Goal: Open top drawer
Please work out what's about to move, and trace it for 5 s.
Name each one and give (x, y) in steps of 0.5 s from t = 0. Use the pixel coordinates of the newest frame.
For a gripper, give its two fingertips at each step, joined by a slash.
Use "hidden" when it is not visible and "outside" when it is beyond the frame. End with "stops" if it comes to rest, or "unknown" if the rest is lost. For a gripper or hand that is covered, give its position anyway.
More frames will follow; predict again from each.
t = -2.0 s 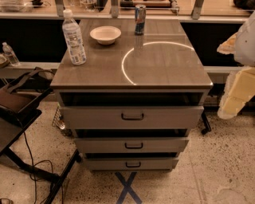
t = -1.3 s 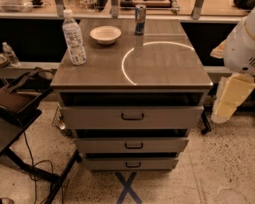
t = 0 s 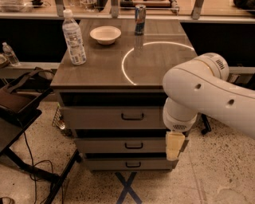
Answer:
gray drawer with black handle: (132, 111) (132, 111) (132, 111) (132, 111) (132, 111) (132, 113) (132, 119) (132, 121) (133, 124) stops
robot gripper with yellow fingers: (169, 101)/(172, 159) (158, 103)/(160, 156) (147, 104)/(148, 154) (141, 106)/(142, 154) (138, 109)/(138, 153) (137, 120)/(137, 140) (137, 129)/(137, 135) (140, 135)/(141, 140) (142, 138)/(143, 144) stops

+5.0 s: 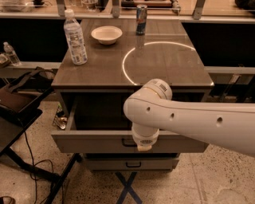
robot gripper with yellow fingers: (143, 139)/(143, 145) (142, 139)/(143, 145) (142, 139)/(143, 145) (142, 139)/(143, 145) (143, 139)/(143, 145) (143, 139)/(143, 145) (143, 139)/(143, 145) (143, 139)/(143, 145) (143, 139)/(143, 147) (143, 139)/(144, 145) (145, 134)/(146, 139)

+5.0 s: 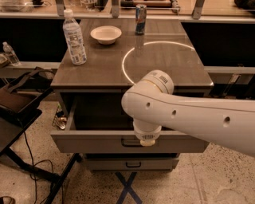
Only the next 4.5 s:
gray drawer with black handle: (133, 124) (133, 125) (133, 125) (133, 125) (133, 126) (133, 126) (133, 126) (133, 134) (133, 140) (133, 144)
robot gripper with yellow fingers: (145, 134)/(146, 139) (152, 121)/(152, 126) (159, 111)/(160, 116) (162, 112)/(164, 117) (166, 113)/(167, 118) (161, 121)/(162, 126) (156, 129)/(157, 134) (156, 140)/(158, 145) (160, 152)/(161, 157) (162, 160)/(163, 165)

